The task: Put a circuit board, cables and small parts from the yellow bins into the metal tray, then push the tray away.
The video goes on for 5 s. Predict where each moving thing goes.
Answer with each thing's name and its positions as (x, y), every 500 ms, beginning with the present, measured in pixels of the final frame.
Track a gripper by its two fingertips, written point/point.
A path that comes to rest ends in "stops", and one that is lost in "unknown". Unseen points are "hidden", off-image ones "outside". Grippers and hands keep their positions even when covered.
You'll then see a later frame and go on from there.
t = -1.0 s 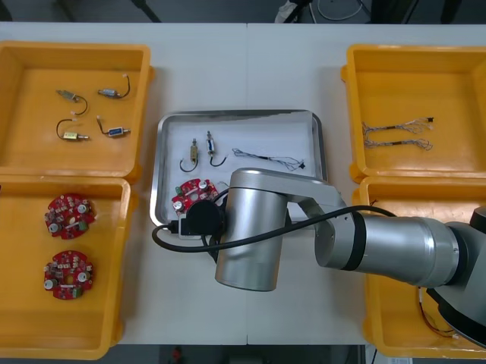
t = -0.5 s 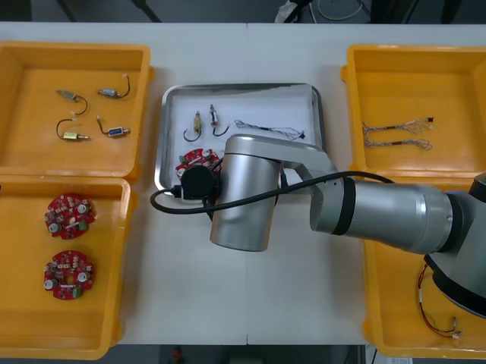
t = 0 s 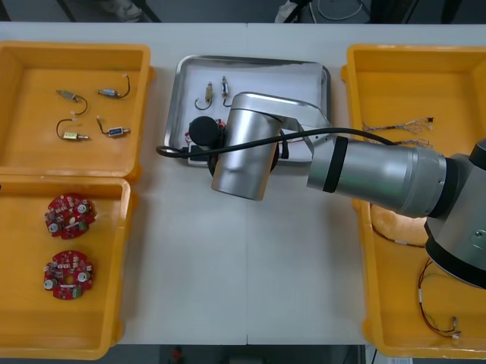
metal tray: (247, 111) (240, 85) (241, 79) (241, 74) stops
round red circuit board: (207, 134) (200, 110) (201, 104) (202, 99) hidden (202, 99) stops
small yellow solenoid with wire: (207, 96) (201, 72) (202, 66) (202, 61) stops
small blue solenoid with wire: (226, 90) (220, 67) (220, 62) (220, 57) hidden (220, 57) stops
thin grey cable bundle: hidden (270, 80) (270, 74) (270, 70) hidden hidden (270, 70) stops
robot's right gripper: (244, 164)/(245, 158) (235, 137)/(236, 131) (237, 124)/(238, 119) (240, 140)/(242, 118) (228, 154)/(232, 126) (252, 179)/(266, 153) (306, 173)/(331, 160) (353, 183)/(378, 176) (428, 193)/(457, 192) (454, 198)/(484, 201) (463, 215)/outside

